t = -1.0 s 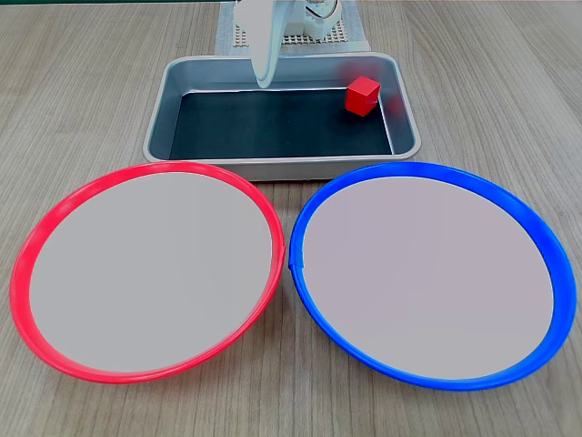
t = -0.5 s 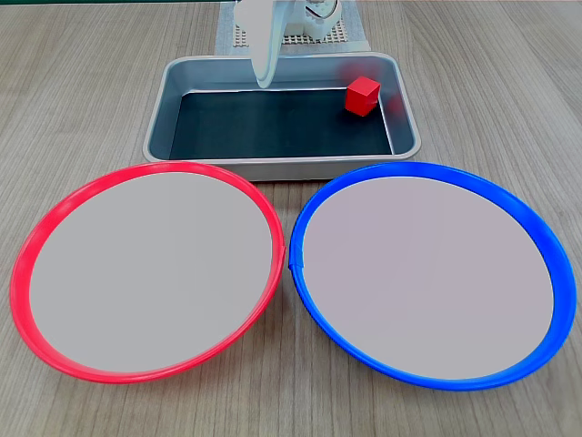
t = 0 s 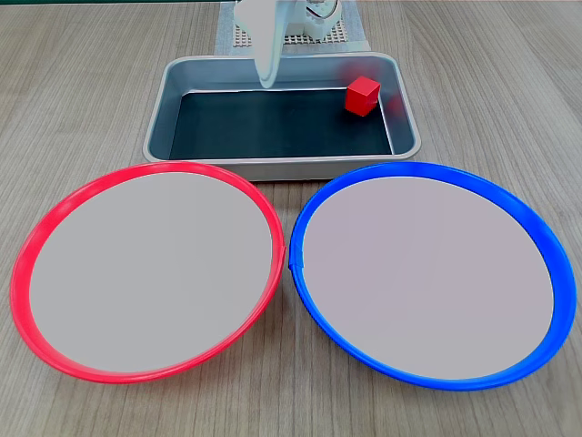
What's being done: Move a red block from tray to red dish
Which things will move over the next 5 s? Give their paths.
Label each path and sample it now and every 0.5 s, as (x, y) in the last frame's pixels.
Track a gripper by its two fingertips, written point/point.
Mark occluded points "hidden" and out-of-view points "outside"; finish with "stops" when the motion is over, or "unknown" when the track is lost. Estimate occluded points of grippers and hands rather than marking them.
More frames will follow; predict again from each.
red block: (362, 96) (362, 96) (362, 96) (362, 96) (359, 101) (353, 101) (265, 85) (209, 142) (182, 225) (160, 290) (160, 290)
white robot gripper: (265, 79)/(267, 86) outside outside (352, 100)/(356, 80) (350, 112)/(356, 92) (346, 114)/(353, 95) (265, 90)/(260, 79) (218, 129)/(203, 118) (198, 190)/(174, 177) (176, 211)/(166, 205) (266, 78)/(267, 86)

